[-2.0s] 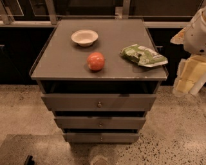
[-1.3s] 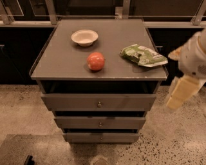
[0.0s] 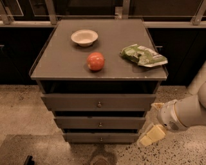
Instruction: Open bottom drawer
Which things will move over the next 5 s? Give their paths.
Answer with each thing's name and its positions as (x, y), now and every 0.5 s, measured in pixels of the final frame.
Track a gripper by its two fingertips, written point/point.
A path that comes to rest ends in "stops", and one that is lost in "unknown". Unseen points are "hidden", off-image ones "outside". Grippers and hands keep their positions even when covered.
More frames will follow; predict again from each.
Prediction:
robot gripper: (152, 105)/(140, 144) (153, 115)/(139, 152) (150, 126)/(134, 157) (144, 135)/(129, 157) (137, 141)/(130, 153) (133, 145)/(132, 149) (135, 142)/(133, 144) (134, 141)/(133, 143) (132, 142)/(130, 144) (129, 143)/(128, 145) (129, 140)/(127, 142)

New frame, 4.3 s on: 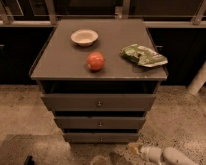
robot gripper: (129, 144)/(128, 146) (129, 141)/(127, 143) (128, 138)/(127, 140) (127, 138)/(125, 141) (125, 137)/(124, 139) (124, 135)/(123, 137) (124, 134)/(122, 136) (123, 133)/(122, 135) (122, 132)/(121, 133) stops

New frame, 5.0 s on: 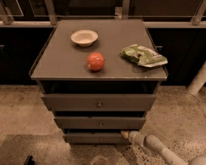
gray wooden drawer with metal knob: (101, 137) (101, 137) (101, 139) (101, 140) (101, 142) (101, 143) stops
robot gripper: (122, 131)/(121, 133) (122, 131)/(121, 133) (122, 133)/(121, 134) (122, 135)/(122, 137) (124, 139)/(123, 141) (125, 143)/(124, 145) (126, 145)/(125, 147) (127, 147)/(127, 149) (132, 150)/(131, 152) (135, 153)/(134, 155) (136, 154)/(136, 156)

